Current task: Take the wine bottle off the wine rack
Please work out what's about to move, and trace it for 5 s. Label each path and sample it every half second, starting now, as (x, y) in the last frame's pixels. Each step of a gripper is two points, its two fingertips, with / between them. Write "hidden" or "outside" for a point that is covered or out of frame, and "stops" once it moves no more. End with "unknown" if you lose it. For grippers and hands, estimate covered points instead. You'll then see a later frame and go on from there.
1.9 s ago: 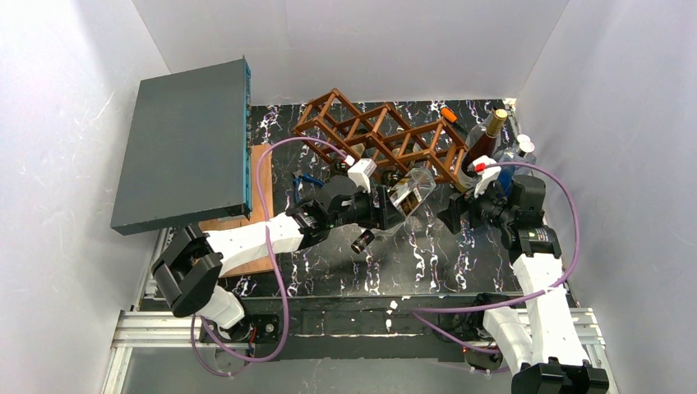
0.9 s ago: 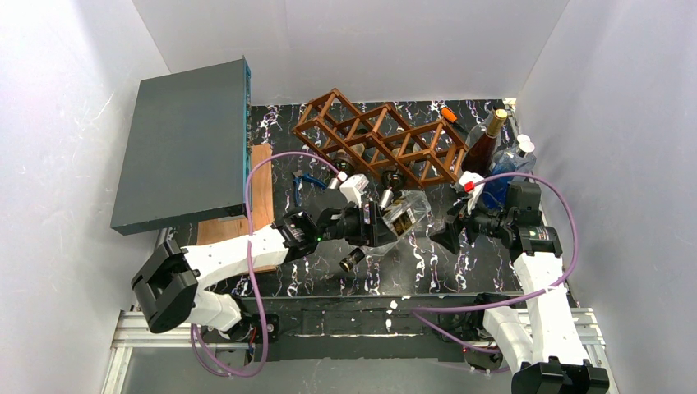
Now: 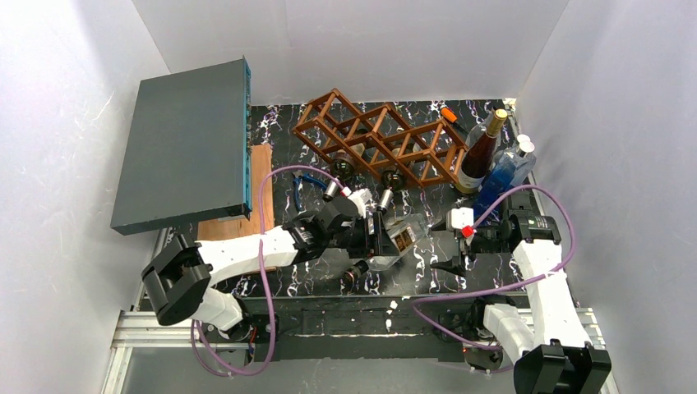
robot's left gripper: (383, 254)/(399, 254) (393, 261)/(409, 258) (398, 263)/(414, 259) (399, 263)/(415, 259) (397, 265)/(414, 260) (388, 257)/(409, 253) (382, 229)/(400, 236) (364, 222)/(380, 241) (362, 224)/(381, 244) (374, 225)/(392, 240) (382, 229)/(387, 234)
robot's right gripper: (430, 265)/(431, 230) (424, 268)/(419, 233) (416, 266)/(407, 232) (411, 265)/(403, 239) (410, 268)/(401, 242) (407, 268)/(399, 242) (406, 269)/(398, 243) (409, 266)/(403, 241) stops

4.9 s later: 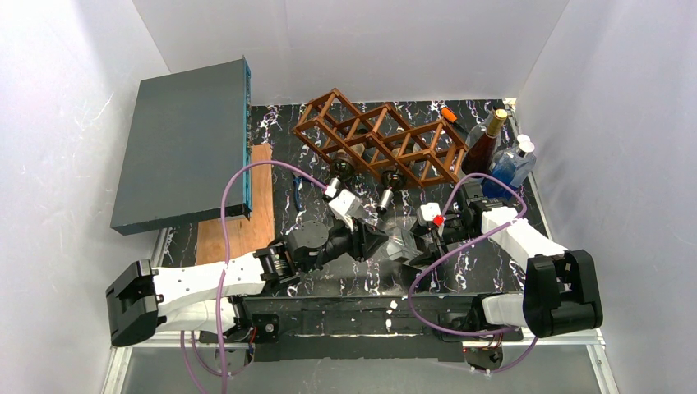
clear glass bottle: (401, 245) (395, 241) (393, 240) (407, 239) (411, 245) (410, 252) (412, 251) (412, 251) (412, 251) (423, 240) (445, 220)
robot's left gripper: (382, 230)/(388, 235) (381, 226)/(386, 231) (390, 210)/(396, 216) (413, 203)/(418, 209) (423, 206)/(427, 213) (425, 208)/(431, 218) (421, 209)/(436, 230) (396, 197)/(420, 221) (356, 214)/(381, 233) (345, 224)/(368, 242) (344, 229)/(368, 246)
robot's right gripper: (408, 263)/(404, 240) (409, 264)/(404, 233) (427, 236)/(433, 203) (427, 238)/(433, 206) (430, 237)/(435, 204) (430, 238)/(435, 206) (429, 240)/(433, 208) (422, 247)/(422, 214) (414, 239)/(411, 221) (425, 221)/(426, 209) (451, 188)/(457, 179)

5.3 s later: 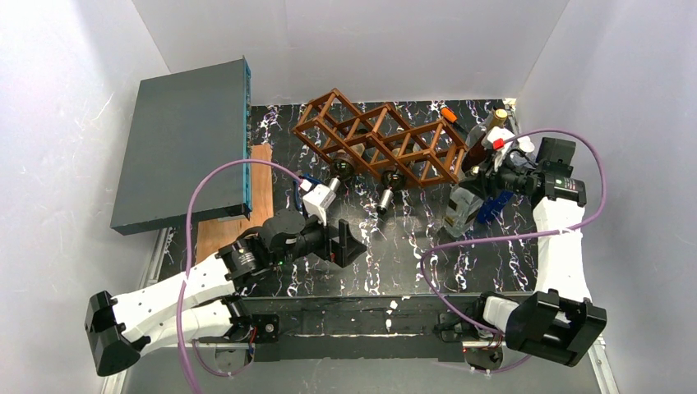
robot's left gripper: (343, 231)/(366, 247) (344, 231)/(367, 247) (345, 226)/(370, 243) (341, 206)/(369, 222) (322, 185)/(350, 198) (321, 170)/(343, 181) (329, 174)/(347, 183) (333, 176)/(348, 184) (334, 177)/(348, 183) stops
robot's right gripper: (459, 182)/(465, 174) (461, 174)/(473, 163) (463, 165)/(486, 141) (431, 185)/(442, 156) (405, 221)/(409, 192) (401, 245)/(400, 215) stops

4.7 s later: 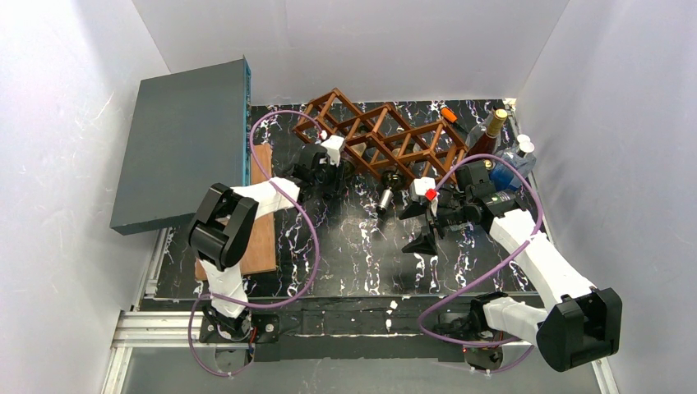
dark wine bottle with brown label: (347, 160) (343, 168) (339, 177) (336, 185) (335, 192) (334, 200) (333, 208) (331, 215) (332, 224) (335, 235) (339, 246)
robot's left gripper: (338, 180)/(344, 183) (331, 190)/(338, 193) (325, 202)/(332, 205) (320, 213)/(327, 216) (317, 224)/(324, 227) (320, 234)/(327, 237) (315, 242)/(321, 245) (312, 250)/(319, 253) (312, 267)/(318, 270) (308, 279)/(314, 283) (319, 282)/(326, 284)

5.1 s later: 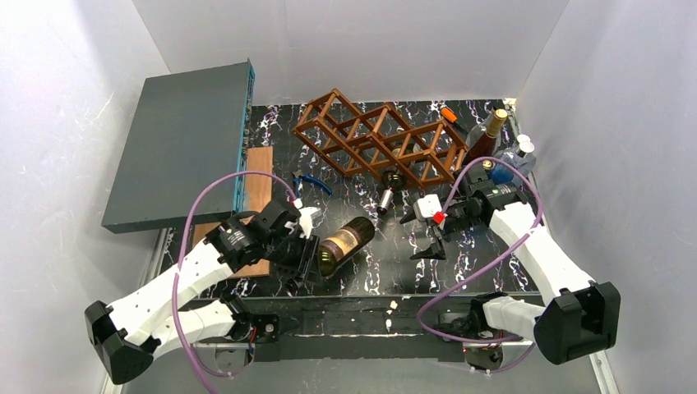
dark wine bottle with brown label: (340, 248) (360, 256) (378, 253) (381, 253) (384, 253) (388, 251) (392, 248) (393, 244) (394, 241) stops
robot's left gripper: (317, 280)/(323, 283) (335, 286)/(342, 288) (357, 278)/(364, 280) (367, 272)/(374, 275) (368, 272)/(375, 274) (364, 263)/(384, 269) (362, 240)/(383, 253) (352, 222)/(368, 248) (369, 214)/(381, 249) (375, 209)/(388, 238) (382, 210)/(390, 227)
robot's right gripper: (409, 258)/(400, 224) (401, 258)/(388, 224) (390, 265)/(378, 232) (387, 270)/(375, 237) (386, 270)/(375, 241) (388, 270)/(377, 242) (391, 267)/(382, 239) (392, 261)/(385, 234) stops

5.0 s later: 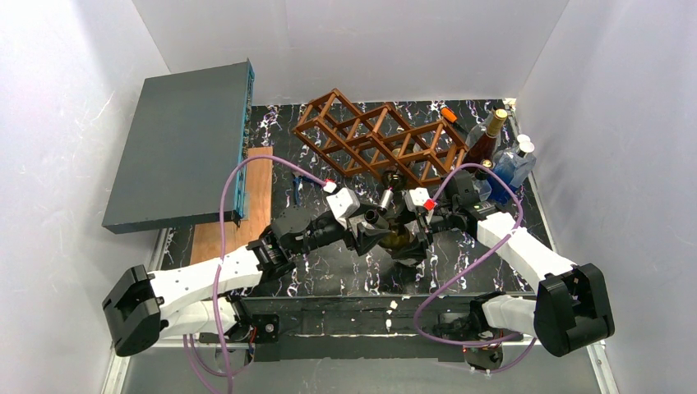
dark wine bottle with brown label: (395, 237) (392, 238) (387, 239) (367, 236) (325, 200) (317, 188) stops
robot's left gripper: (379, 207)/(390, 230) (388, 216)/(391, 224) (380, 219)/(383, 226) (363, 209)/(368, 216) (334, 181)/(340, 186) (316, 157)/(324, 159) (307, 152)/(319, 155) (295, 152)/(328, 159) (300, 158)/(332, 165) (300, 166)/(334, 169) (328, 176)/(363, 183)

